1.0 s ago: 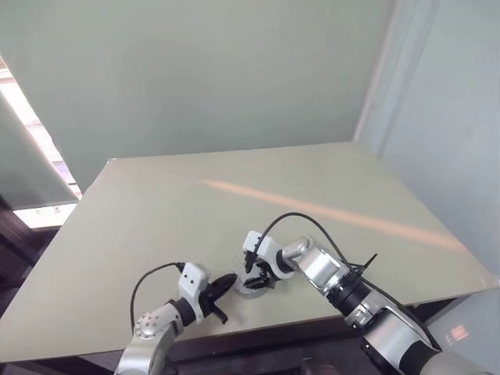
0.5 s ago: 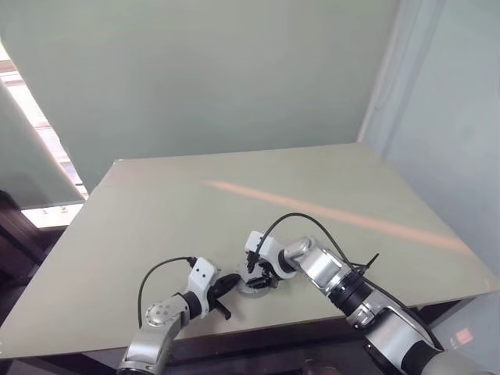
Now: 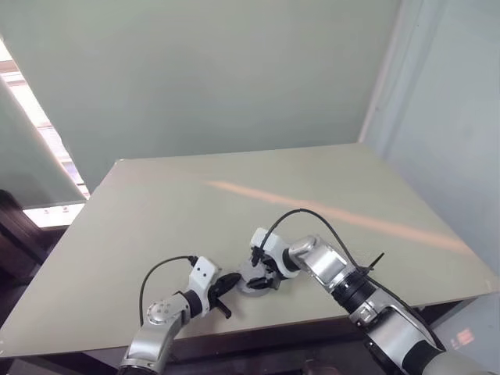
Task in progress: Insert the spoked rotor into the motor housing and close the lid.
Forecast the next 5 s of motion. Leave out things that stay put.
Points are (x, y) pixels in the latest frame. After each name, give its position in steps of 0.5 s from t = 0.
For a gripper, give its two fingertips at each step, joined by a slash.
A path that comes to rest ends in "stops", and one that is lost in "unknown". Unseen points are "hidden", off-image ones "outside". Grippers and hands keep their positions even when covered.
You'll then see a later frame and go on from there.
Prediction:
grey round motor housing: (255, 279) (257, 278) (257, 278) (256, 279) (255, 279) (253, 279) (251, 279) (248, 280) (237, 258) (230, 250) (228, 252)
left gripper: (241, 275)/(237, 279) (243, 272)/(239, 277) (243, 272)/(239, 277) (242, 272)/(238, 277) (240, 272)/(237, 277) (234, 269)/(230, 274) (225, 263)/(221, 270) (216, 255)/(213, 262) (212, 244)/(209, 257) (220, 237)/(216, 253) (231, 238)/(226, 254)
right gripper: (246, 285)/(253, 262) (261, 262)/(267, 258) (267, 258)/(272, 259) (265, 263)/(271, 266) (264, 268)/(271, 274) (262, 270)/(269, 276) (261, 270)/(267, 277) (259, 270)/(265, 277) (251, 251)/(256, 260) (246, 243)/(251, 253) (243, 245)/(249, 255)

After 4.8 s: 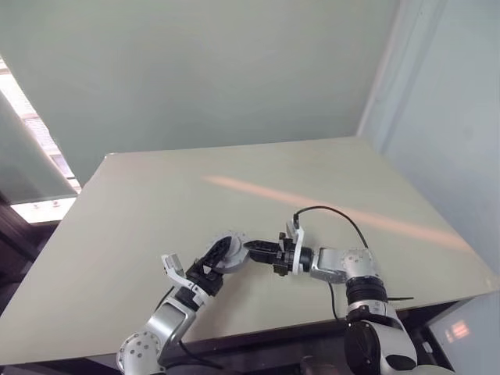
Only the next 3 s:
grey round motor housing: (228, 252) (228, 252) (204, 241) (180, 242) (170, 250) stops
left gripper: (231, 237)/(226, 253) (230, 239)/(226, 255) (205, 229)/(203, 244) (181, 230)/(181, 245) (172, 237)/(173, 251) (170, 235)/(171, 251) (164, 227)/(168, 248)
right gripper: (243, 245)/(249, 255) (243, 245)/(249, 255) (247, 233)/(256, 236) (246, 253)/(259, 239) (245, 273)/(260, 248) stops

